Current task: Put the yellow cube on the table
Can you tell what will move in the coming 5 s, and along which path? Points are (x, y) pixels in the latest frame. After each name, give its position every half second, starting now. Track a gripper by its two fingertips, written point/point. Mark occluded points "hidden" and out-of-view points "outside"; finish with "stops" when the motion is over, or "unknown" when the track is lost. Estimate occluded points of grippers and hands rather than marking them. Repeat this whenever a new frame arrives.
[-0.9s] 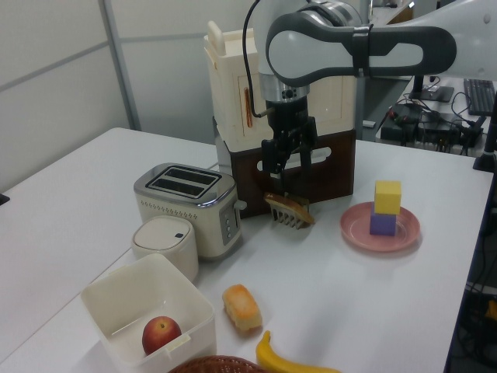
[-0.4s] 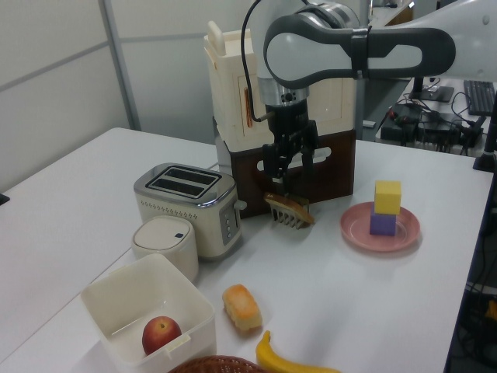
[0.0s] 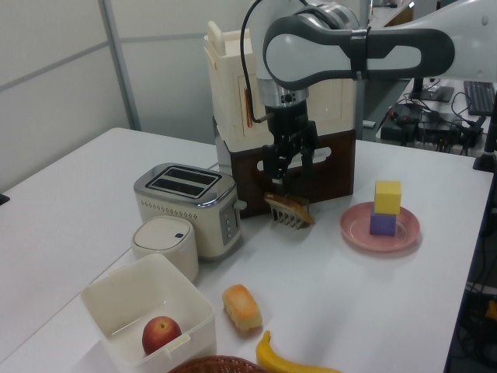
gripper: (308, 174)/(284, 193) (304, 185)/(281, 205) (296, 207)/(273, 229) (277, 242)/(246, 262) (269, 269)/(234, 287) (286, 229)/(263, 252) (331, 175)/(321, 197) (366, 169)/(361, 188) (388, 180)/(386, 197) (394, 178)/(393, 194) (392, 180)/(391, 196)

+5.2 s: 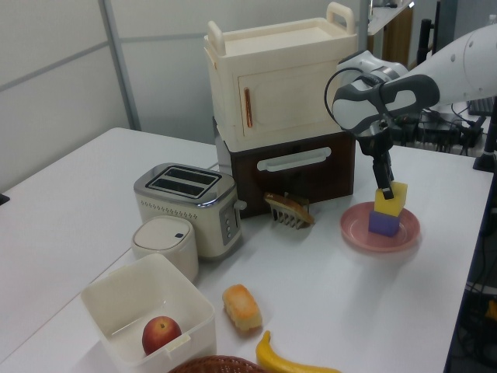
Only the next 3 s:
yellow cube: (391, 199) (390, 195) (340, 220) (308, 252) (304, 269) stops
gripper: (391, 181)/(390, 198) (390, 185)/(390, 195) (344, 205)/(341, 217) (309, 241)/(301, 256) (300, 228)/(284, 254) (298, 189)/(278, 211) (302, 182)/(278, 199)

